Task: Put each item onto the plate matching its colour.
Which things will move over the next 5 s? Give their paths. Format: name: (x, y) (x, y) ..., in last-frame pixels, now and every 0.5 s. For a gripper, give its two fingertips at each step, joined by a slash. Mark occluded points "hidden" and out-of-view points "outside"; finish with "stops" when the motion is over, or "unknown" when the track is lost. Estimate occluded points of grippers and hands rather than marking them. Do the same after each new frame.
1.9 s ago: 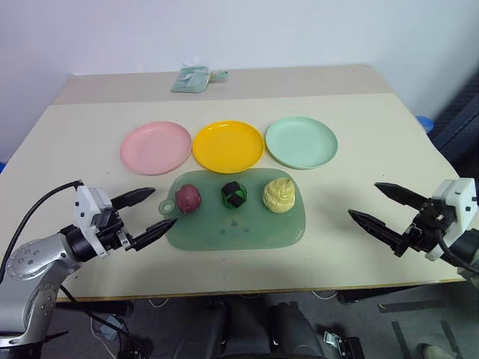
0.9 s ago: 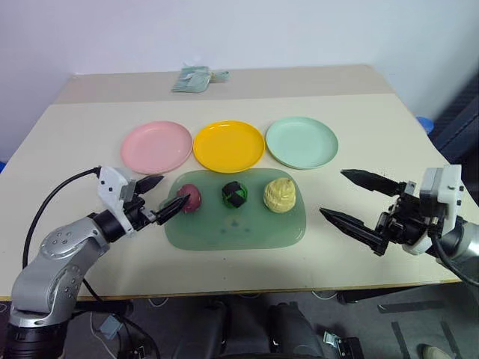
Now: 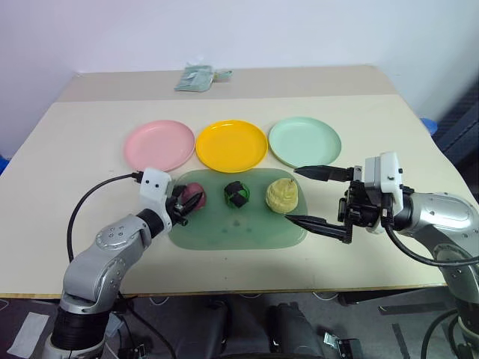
purple sweet potato: (193, 197) (189, 189) (189, 189) (187, 189) (184, 169) (173, 154) (164, 156) (155, 159) (153, 159) (149, 161) (147, 162)
left gripper: (186, 185)/(203, 192) (155, 132)/(173, 132) (162, 158)/(188, 167) (173, 180)/(199, 192) (173, 165)/(197, 174) (168, 151)/(193, 158) (171, 152)/(197, 161) (174, 154)/(201, 165) (185, 167)/(207, 186) (190, 187)/(206, 215) (195, 200)/(211, 233)
right gripper: (293, 171)/(284, 215) (299, 159)/(287, 203) (300, 158)/(285, 200) (303, 160)/(286, 201) (304, 159)/(286, 200) (299, 154)/(280, 193) (290, 148)/(268, 184) (281, 141)/(257, 175) (270, 141)/(244, 172) (256, 149)/(234, 180) (240, 158)/(225, 193)

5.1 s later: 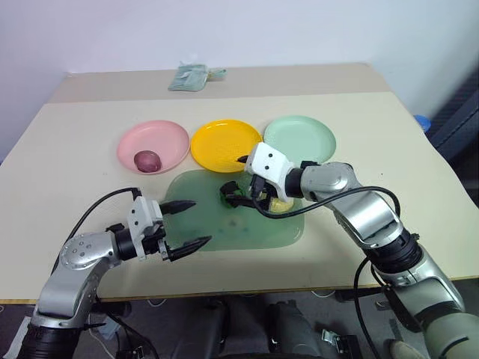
purple sweet potato: (147, 162) (147, 162) (146, 162) (145, 162) (145, 162) (137, 165) (142, 163) stops
green ball with black tape: (232, 194) (232, 194) (221, 186) (211, 178) (275, 93) (278, 127) (287, 144) (285, 150) stops
yellow swirled pastry: (278, 195) (278, 195) (277, 195) (276, 195) (275, 194) (270, 194) (274, 194) (274, 194) (272, 191) (252, 172) (232, 154)
left gripper: (197, 203)/(212, 236) (190, 211)/(207, 244) (188, 213)/(206, 247) (187, 216)/(205, 249) (183, 209)/(204, 240) (183, 194)/(206, 226) (186, 192)/(207, 221) (193, 198)/(210, 230) (187, 209)/(205, 241) (175, 205)/(199, 230) (161, 200)/(192, 218)
right gripper: (237, 159)/(224, 196) (231, 172)/(224, 202) (219, 169)/(214, 192) (207, 166)/(204, 182) (272, 84)/(265, 98) (280, 118)/(272, 120) (308, 132)/(284, 150) (280, 174)/(262, 189) (278, 176)/(260, 191) (257, 158)/(240, 173) (234, 143)/(219, 156)

